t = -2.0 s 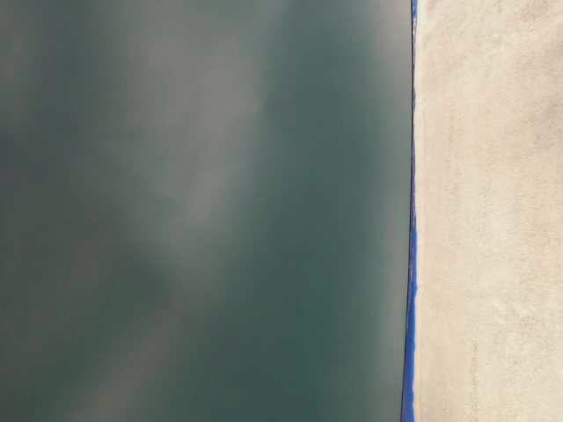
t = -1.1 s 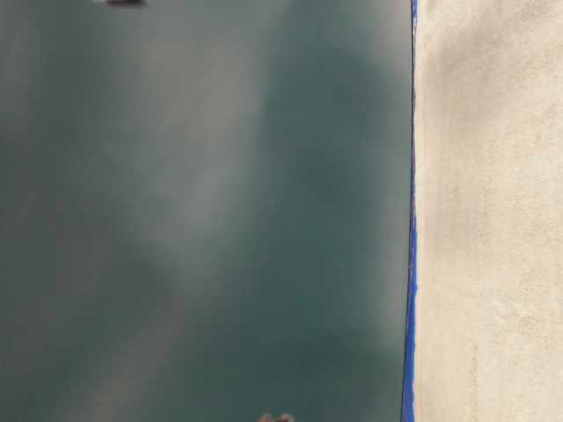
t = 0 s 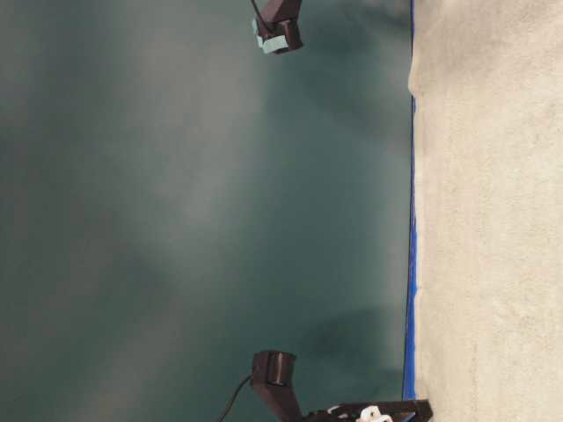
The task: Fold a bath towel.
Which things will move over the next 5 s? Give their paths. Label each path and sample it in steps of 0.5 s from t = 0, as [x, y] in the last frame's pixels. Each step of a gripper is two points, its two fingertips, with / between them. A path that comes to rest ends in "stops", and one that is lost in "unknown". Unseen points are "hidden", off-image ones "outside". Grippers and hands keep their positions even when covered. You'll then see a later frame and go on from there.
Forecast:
beige bath towel: [489, 211] [488, 210] [459, 215] [476, 214] [525, 193] [547, 160] [551, 141] [556, 145] [556, 145] [556, 145] [542, 167]
left gripper: [431, 411]/[426, 406] [428, 420]/[426, 419] [319, 398]/[315, 396] outside outside outside outside outside outside outside outside

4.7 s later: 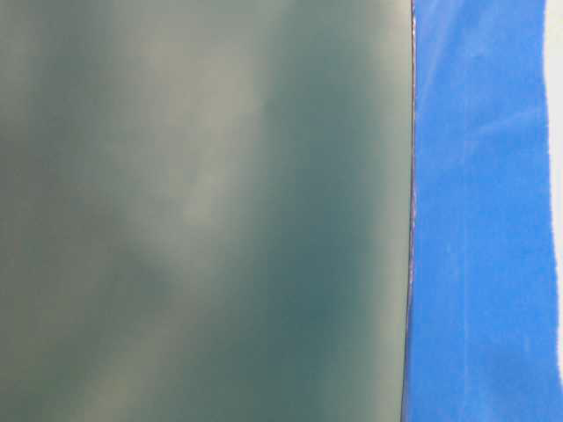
beige bath towel: [556, 145] [531, 184] [507, 223] [444, 240] [328, 229] [280, 226] [280, 213] [411, 202] [456, 195] [477, 188] [496, 181]

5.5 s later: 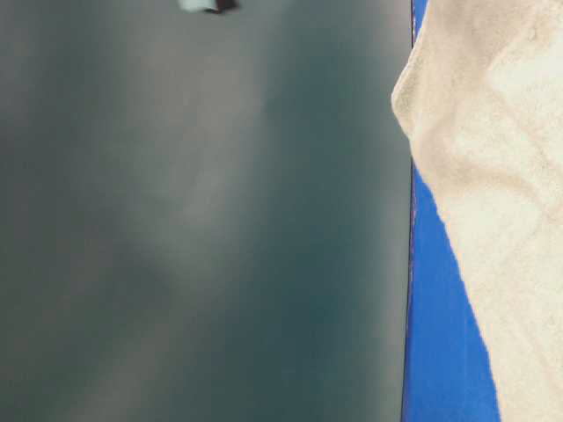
beige bath towel: [496, 181] [496, 181] [495, 180] [495, 178] [484, 179] [490, 199] [505, 226] [504, 227] stops
right gripper: outside outside outside outside [456, 46]/[451, 38] [499, 117]/[496, 108] [561, 227]/[561, 215] [539, 243]/[539, 224] [407, 168]/[403, 155] [401, 135]/[392, 117] [417, 119]/[409, 104]

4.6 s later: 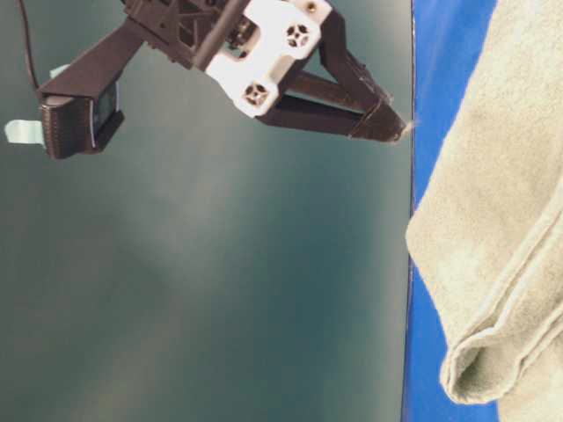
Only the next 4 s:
beige bath towel: [501, 230] [501, 230] [496, 235] [490, 240] [484, 244] [477, 216] [482, 207] stops
left gripper: outside outside outside outside [403, 248]/[387, 228] [433, 90]/[419, 74] [459, 41]/[397, 35] [288, 168]/[255, 161] [148, 273]/[139, 265]
right gripper: [404, 132]/[393, 113] [422, 114]/[415, 101] outside outside outside outside outside outside outside

